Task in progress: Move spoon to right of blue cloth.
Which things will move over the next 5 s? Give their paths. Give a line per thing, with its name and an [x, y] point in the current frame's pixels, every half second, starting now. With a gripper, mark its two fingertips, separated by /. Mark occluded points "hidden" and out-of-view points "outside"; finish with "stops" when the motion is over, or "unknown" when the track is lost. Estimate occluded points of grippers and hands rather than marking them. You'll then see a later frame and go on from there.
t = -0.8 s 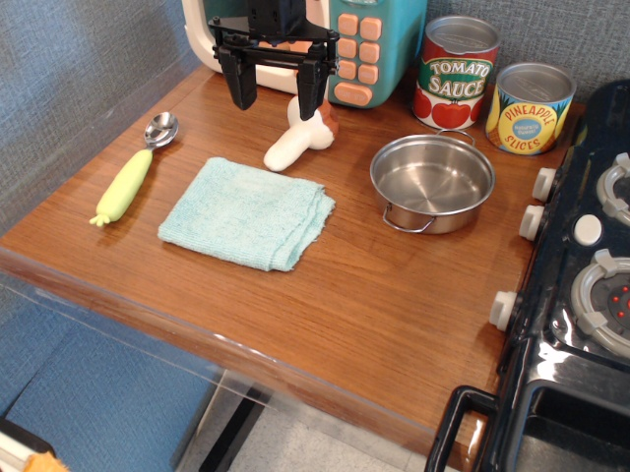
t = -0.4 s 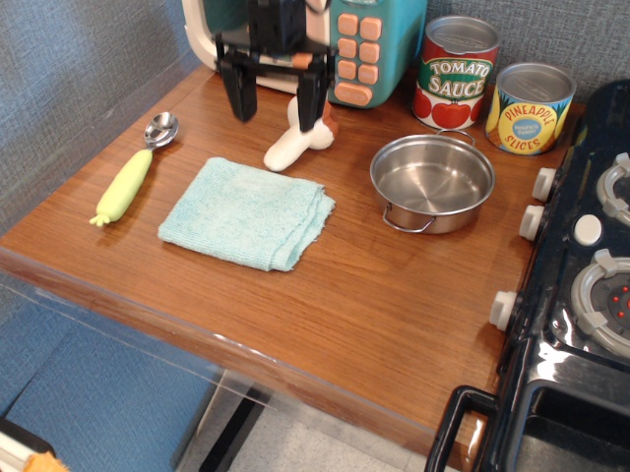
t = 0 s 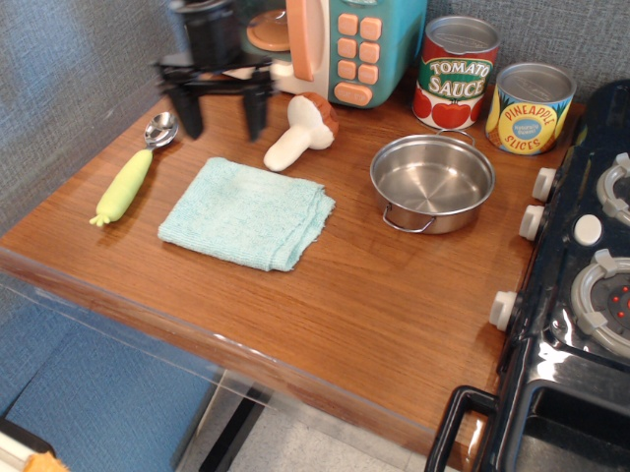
spoon with yellow-green handle: [134, 171] [134, 171] [134, 171] [133, 171] [133, 144] [219, 182] [325, 270] [325, 278] [326, 285] stops
black robot gripper: [194, 137]/[255, 139] [118, 162]/[175, 165] [91, 184]/[150, 190] [102, 189]/[144, 196] [109, 163]/[146, 169] [192, 193]/[227, 206] [296, 285]/[330, 302] [291, 269]/[341, 290] [286, 253]/[352, 279] [284, 245]/[357, 272] [285, 244]/[357, 271]

